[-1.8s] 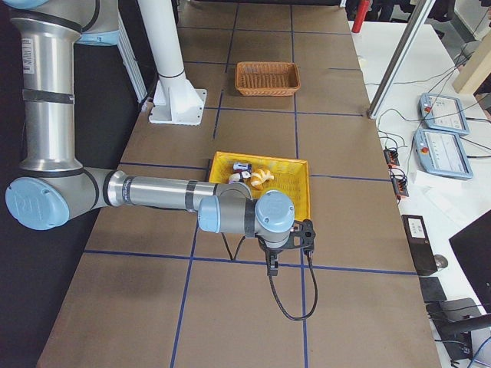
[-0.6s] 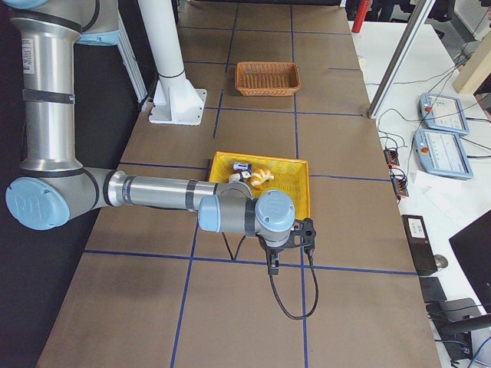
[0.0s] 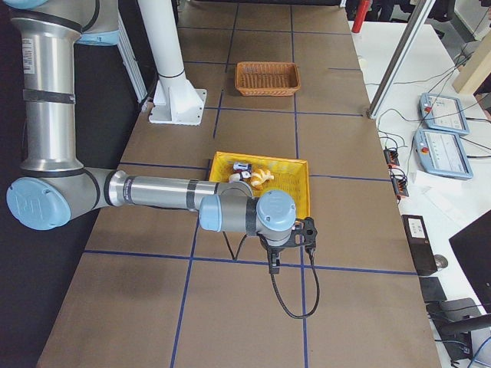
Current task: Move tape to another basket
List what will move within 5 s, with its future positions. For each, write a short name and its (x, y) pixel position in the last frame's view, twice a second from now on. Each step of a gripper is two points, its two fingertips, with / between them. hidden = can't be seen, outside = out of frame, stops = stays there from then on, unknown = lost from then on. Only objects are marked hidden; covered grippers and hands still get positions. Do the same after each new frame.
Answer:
robot's right gripper: (273, 236)/(273, 265) (273, 237)/(273, 265) (283, 226)/(285, 254) (291, 197)/(294, 222) (283, 180)/(285, 201) (278, 184)/(280, 203) (273, 190)/(276, 208) (275, 194)/(277, 212) (274, 198)/(276, 216) (274, 198)/(276, 216) (275, 204)/(276, 211)

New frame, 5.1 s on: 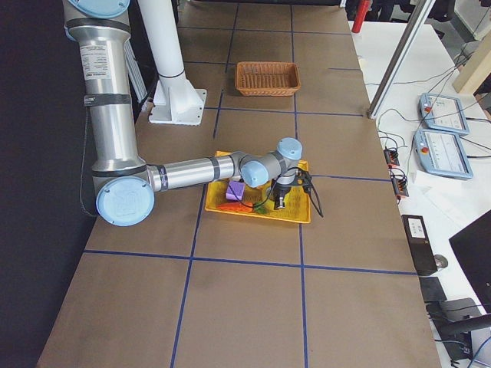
yellow tape roll: (275, 198) (279, 190) (283, 166) (286, 139) (289, 112) (275, 88) (260, 64) (245, 48) (238, 41) (235, 39) (232, 37)
robot's left gripper: outside/(276, 0) outside/(276, 0) outside outside (283, 9)/(285, 11) (280, 18)/(285, 15) (272, 22)/(277, 11) (259, 23)/(266, 7) (246, 28)/(254, 11) (238, 33)/(247, 16) (235, 34)/(244, 17)
robot's right gripper: (275, 205)/(276, 209) (277, 198)/(277, 202) (280, 175)/(281, 179) (286, 146)/(286, 150) (285, 118)/(284, 122) (275, 96)/(274, 100) (259, 74)/(258, 78) (244, 55)/(243, 60) (236, 49)/(235, 53) (234, 48)/(233, 52) (232, 46)/(231, 50)

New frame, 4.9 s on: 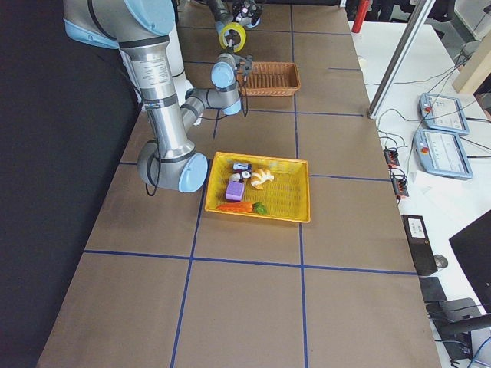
yellow tape roll: (232, 37) (231, 37) (230, 36) (229, 36) (235, 35) (242, 35) (249, 46) (255, 55) (260, 64) (265, 73) (267, 77)
robot's left gripper: (235, 34)/(244, 17) (232, 36)/(241, 19) (231, 36)/(240, 21) (235, 31)/(235, 30) (235, 30)/(235, 30) (246, 31)/(246, 31) (257, 48)/(257, 48) (259, 62)/(259, 62) (264, 74)/(264, 75) (269, 82)/(268, 82) (267, 82)/(267, 82)
robot's right gripper: (232, 46)/(231, 50) (231, 46)/(230, 50) (229, 46)/(228, 50) (230, 41)/(227, 55) (231, 40)/(226, 59) (247, 45)/(243, 66) (270, 65)/(266, 85) (284, 100)/(283, 117) (285, 126)/(289, 143) (287, 132)/(292, 150) (288, 133)/(293, 151)

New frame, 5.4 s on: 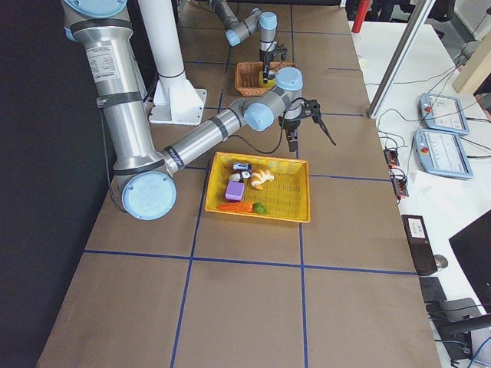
robot's left gripper: (267, 81)/(267, 82) (268, 75)/(266, 83) (268, 61)/(266, 69) (278, 30)/(274, 38) (288, 5)/(284, 12) outside outside outside stops
robot's right gripper: (288, 133)/(292, 151) (288, 132)/(292, 150) (289, 142)/(294, 161) (287, 186)/(295, 209) (274, 219)/(282, 245) (266, 230)/(271, 257) (268, 233)/(272, 261) (269, 232)/(273, 259) (269, 233)/(273, 260) (268, 235)/(272, 263) (268, 242)/(270, 270)

